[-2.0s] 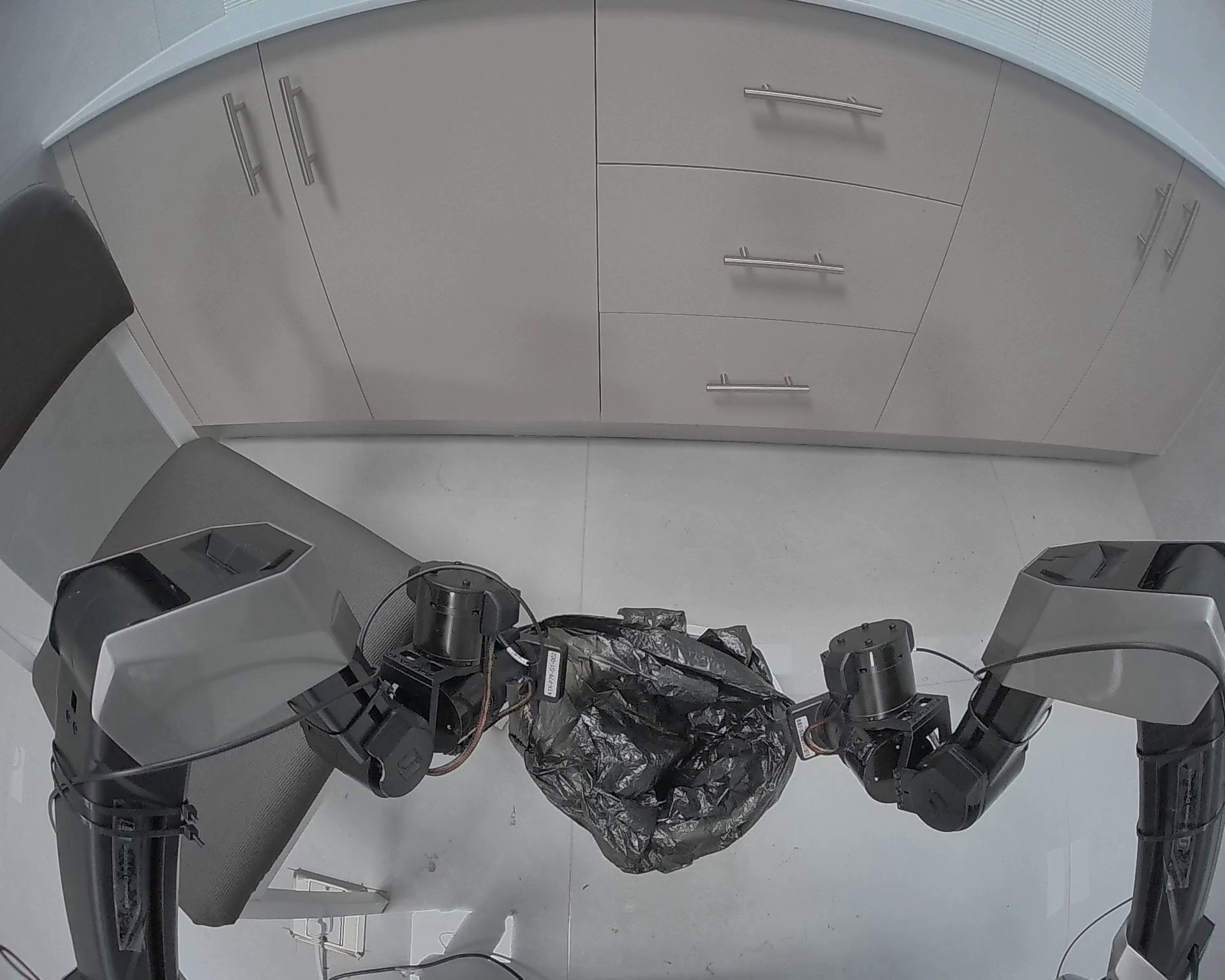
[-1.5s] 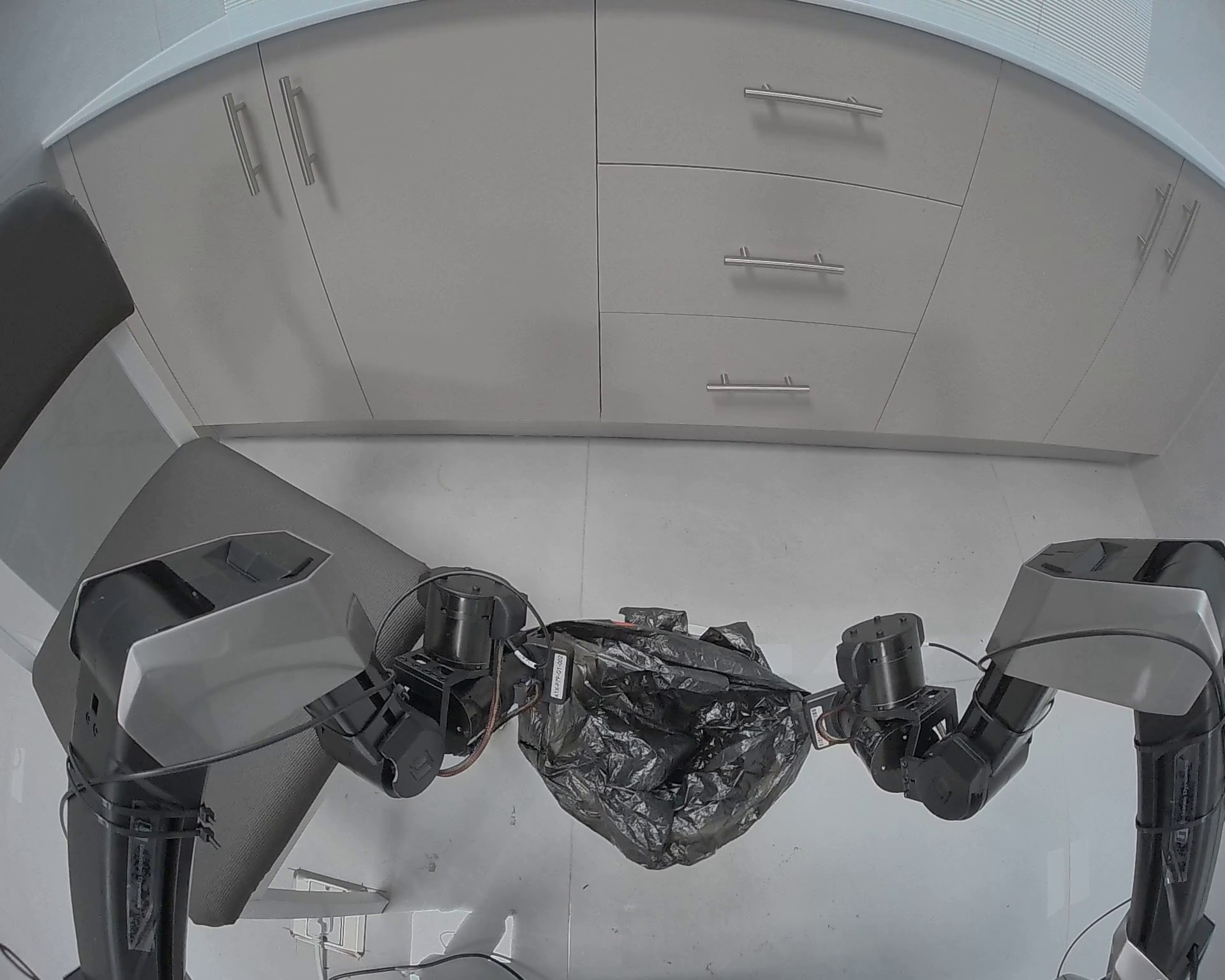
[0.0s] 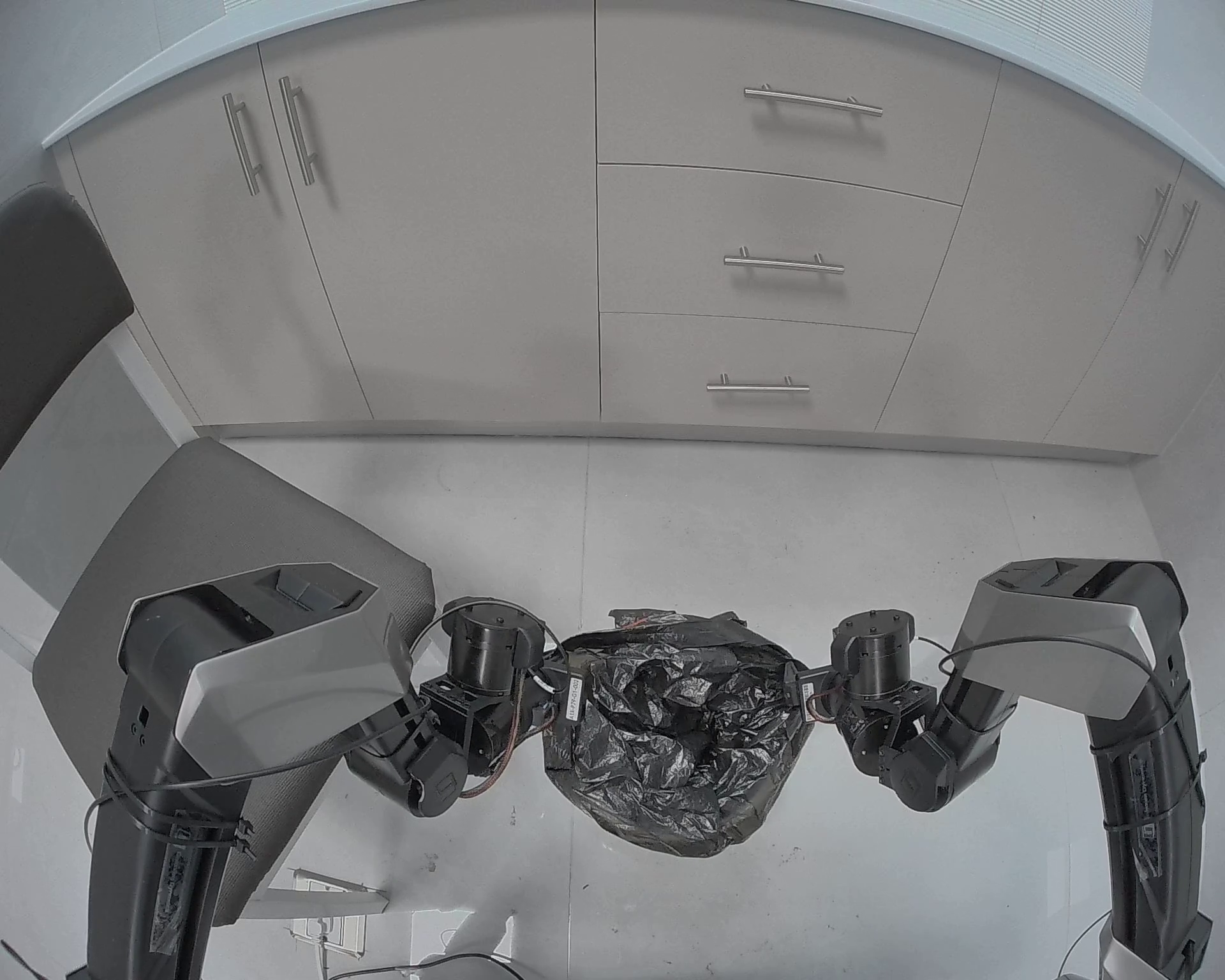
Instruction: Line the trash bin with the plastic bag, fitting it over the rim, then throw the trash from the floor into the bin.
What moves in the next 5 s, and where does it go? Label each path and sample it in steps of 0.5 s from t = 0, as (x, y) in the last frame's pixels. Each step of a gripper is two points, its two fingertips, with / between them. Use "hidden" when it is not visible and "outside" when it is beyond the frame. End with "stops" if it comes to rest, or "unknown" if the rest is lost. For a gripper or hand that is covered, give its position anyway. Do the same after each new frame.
robot's left gripper: (558, 656)/(563, 657) (512, 615)/(602, 635) (520, 611)/(604, 641) (537, 613)/(615, 651) (527, 573)/(606, 604) (522, 578)/(600, 604) (518, 562)/(604, 589) (529, 584)/(610, 617) (539, 605)/(619, 640) (544, 614)/(625, 651) (549, 621)/(630, 660)
robot's right gripper: (798, 663)/(880, 643) (804, 652)/(887, 634) (782, 642)/(867, 628) (787, 623)/(873, 613) (790, 612)/(876, 608) (796, 618)/(881, 615) (805, 617)/(888, 615) stops

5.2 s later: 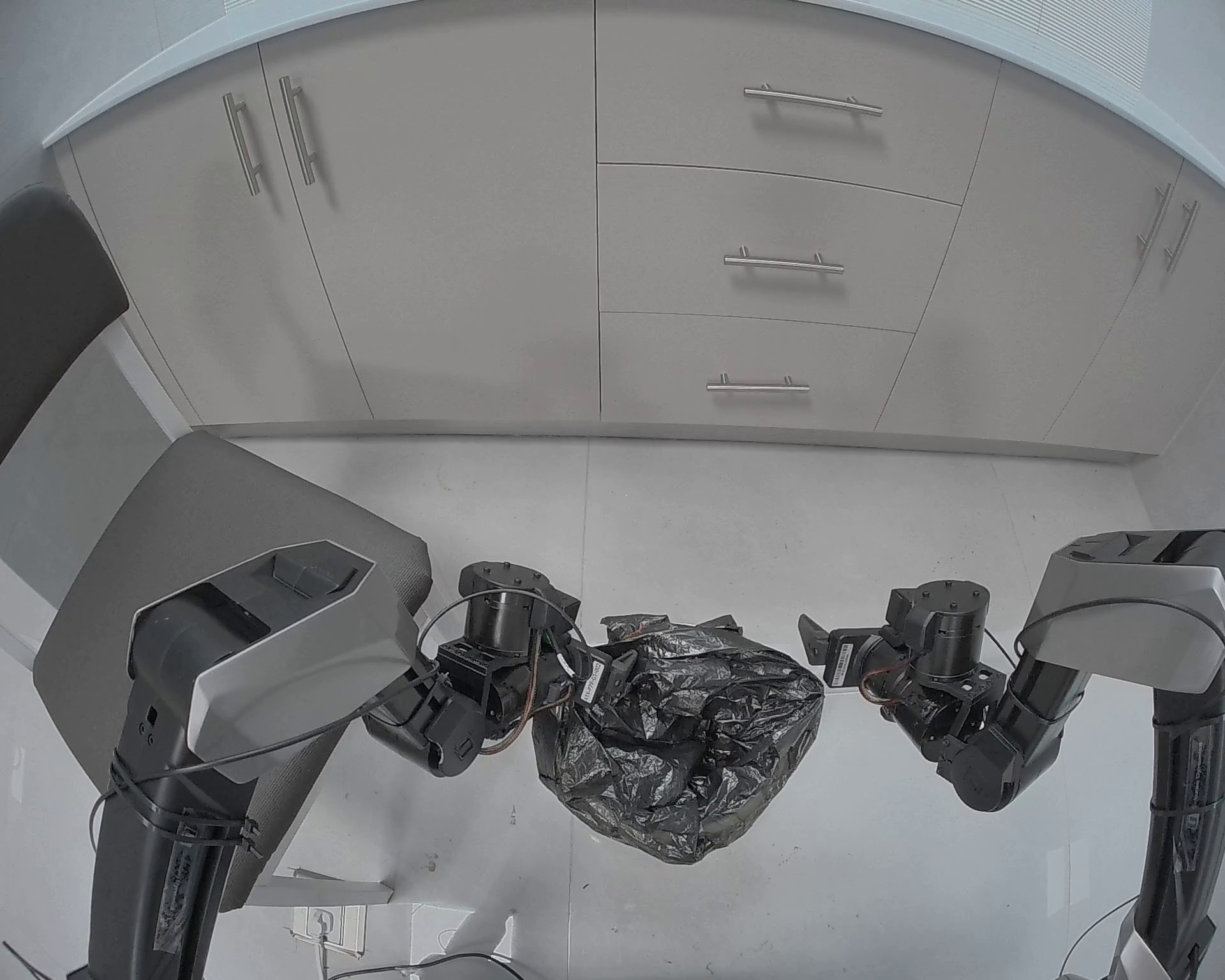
robot's left gripper: (551, 617)/(630, 655) (550, 608)/(628, 645) (543, 583)/(621, 618) (542, 580)/(617, 612) (552, 598)/(626, 630) (553, 591)/(627, 623) (553, 589)/(627, 621) (556, 590)/(630, 622) (556, 589)/(631, 622) (556, 555)/(640, 587) (538, 561)/(627, 601)
robot's right gripper: (809, 616)/(892, 615) (808, 619)/(891, 618) (807, 618)/(889, 617) (805, 626)/(887, 624) (790, 643)/(873, 638) (758, 661)/(843, 640) (754, 638)/(836, 623) (785, 638)/(863, 626) (780, 658)/(855, 645) (774, 651)/(851, 637) (715, 662)/(798, 638)

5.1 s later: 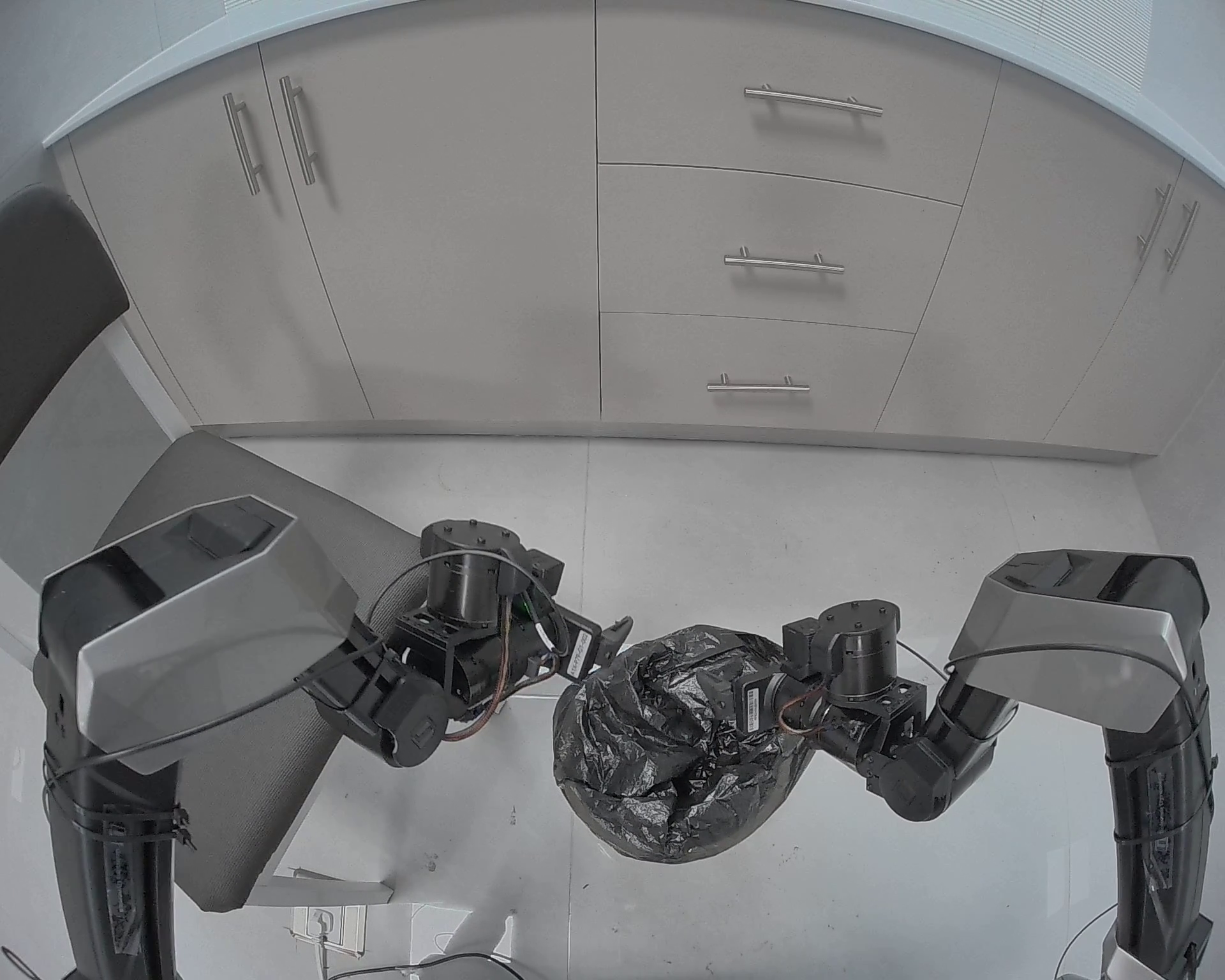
robot's left gripper: (539, 580)/(625, 622) (545, 656)/(617, 710) (552, 677)/(616, 732) (548, 664)/(615, 715) (553, 622)/(629, 664) (551, 625)/(627, 667) (546, 650)/(619, 696) (554, 652)/(638, 696) (455, 531)/(574, 565) (127, 570)/(232, 585) (36, 765)/(121, 789)
robot's right gripper: (707, 670)/(790, 645) (706, 693)/(785, 669) (728, 695)/(805, 674) (741, 701)/(818, 679) (735, 784)/(814, 748) (742, 809)/(819, 772) (738, 789)/(818, 753) (792, 760)/(875, 725) (874, 546)/(950, 543) (891, 489)/(958, 493) (912, 571)/(972, 572)

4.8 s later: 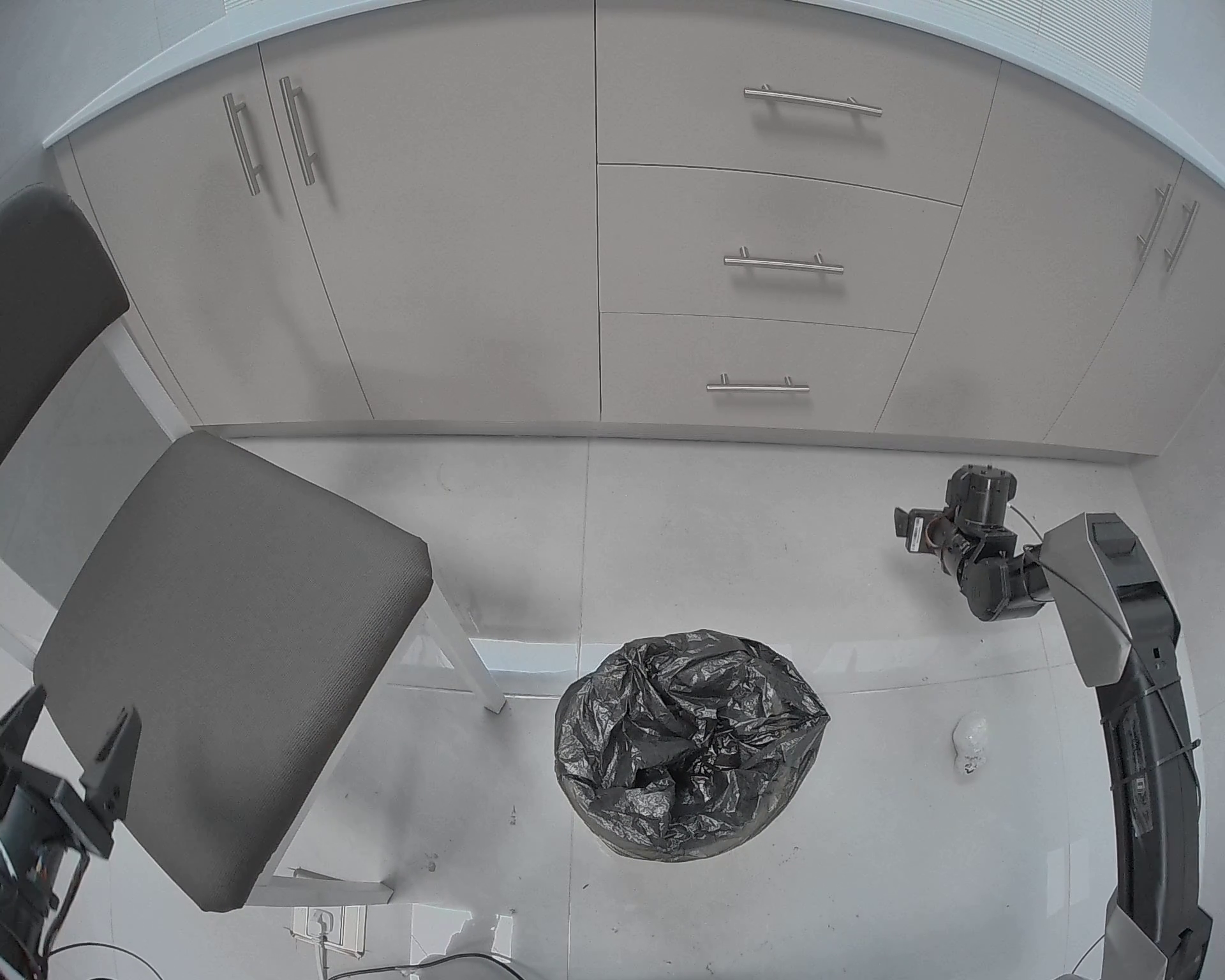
crumpled white trash: (970, 746) (970, 746) (970, 746) (970, 746) (970, 746) (970, 746) (970, 746) (968, 746) (969, 740) (957, 704) (845, 722)
robot's left gripper: (43, 690)/(131, 709) (30, 797)/(113, 820) (31, 808)/(113, 833) stops
robot's right gripper: (904, 511)/(967, 516) (934, 634)/(992, 627) (936, 694)/(992, 677) (943, 723)/(997, 703) (951, 724)/(1005, 703) (949, 726)/(1002, 701) (948, 736)/(1001, 710) (955, 738)/(998, 716) (972, 730)/(983, 725) (982, 663)/(994, 658) (864, 646)/(880, 638)

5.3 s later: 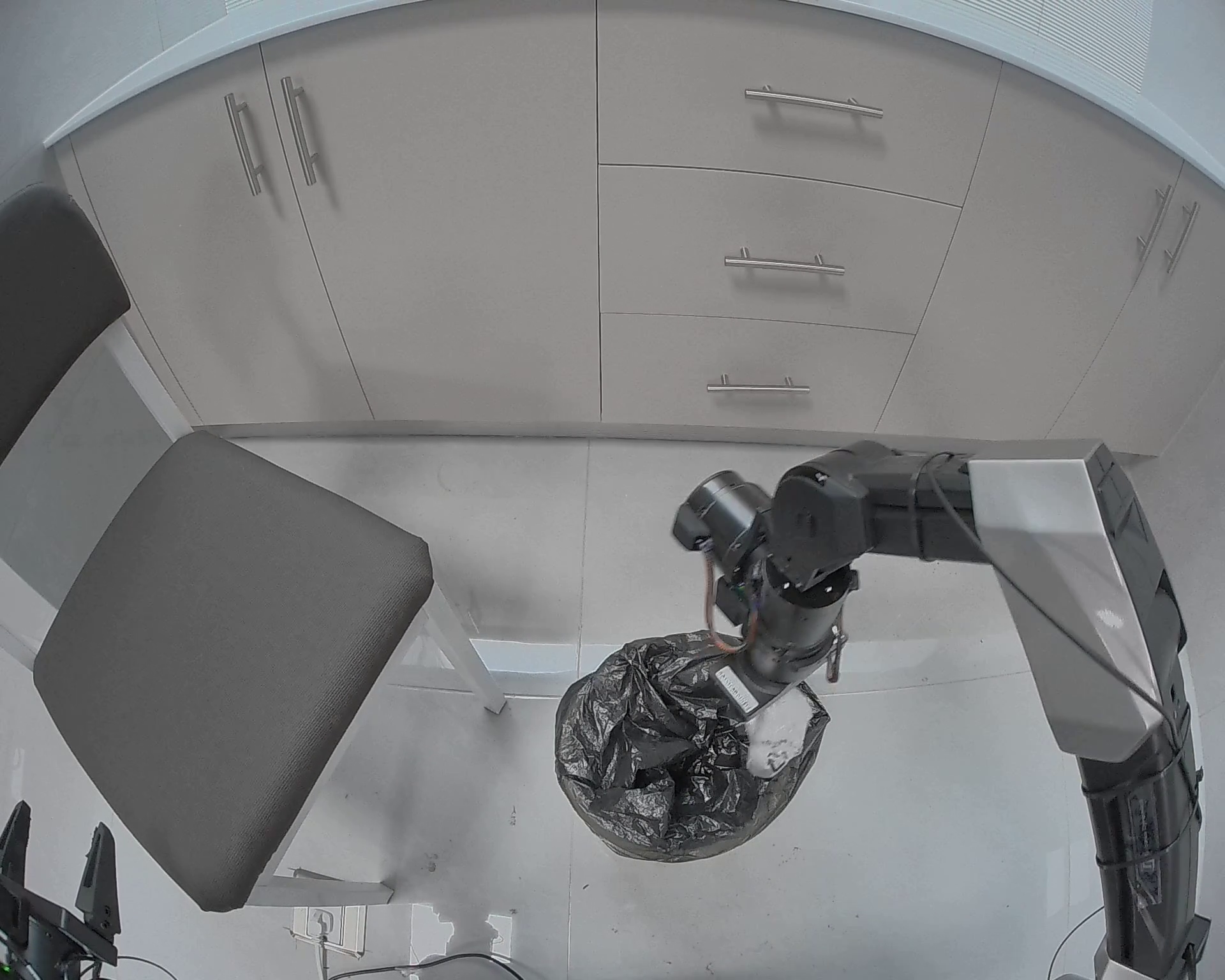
crumpled white trash: (777, 733) (685, 752) (680, 747) (676, 755) (678, 757) (685, 760) (684, 776) stops
robot's left gripper: (27, 808)/(104, 830) (28, 808)/(104, 829) (28, 809)/(104, 829) (28, 809)/(103, 828) (28, 809)/(103, 828) (28, 809)/(103, 828) (28, 809)/(103, 828) (25, 807)/(98, 824) (39, 808)/(121, 841) (88, 826)/(181, 896) (83, 826)/(175, 890)
robot's right gripper: (762, 698)/(780, 685) (669, 713)/(688, 700) (624, 738)/(709, 682) (651, 713)/(663, 706) (648, 715)/(651, 713) (666, 735)/(669, 733) (682, 758)/(685, 756) (662, 706)/(665, 704) (682, 554)/(686, 552) (868, 399)/(873, 398) outside

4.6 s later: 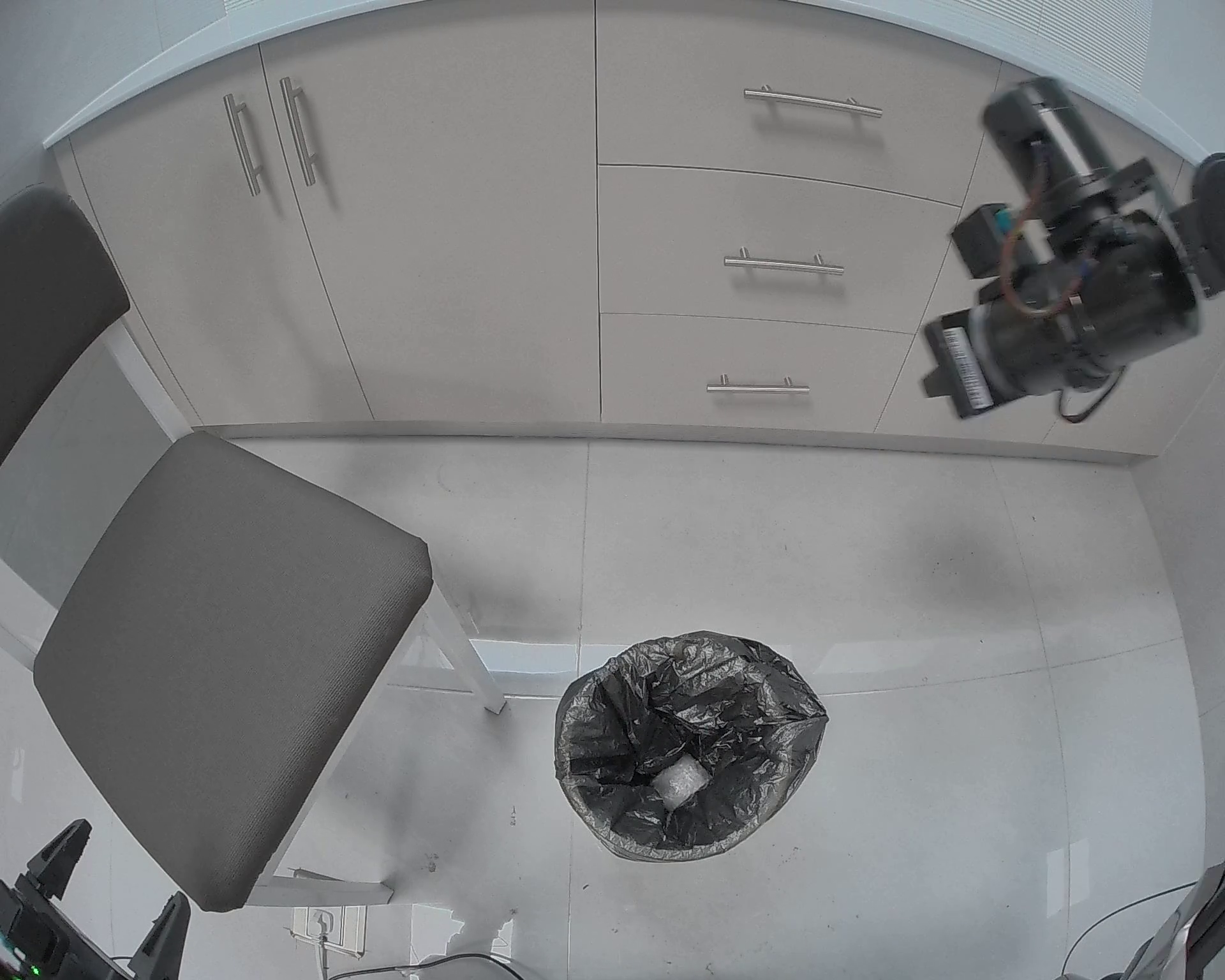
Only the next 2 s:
robot's left gripper: (88, 826)/(180, 895) (77, 825)/(169, 884) (55, 821)/(145, 867) stops
robot's right gripper: (941, 385)/(945, 384) outside outside outside outside

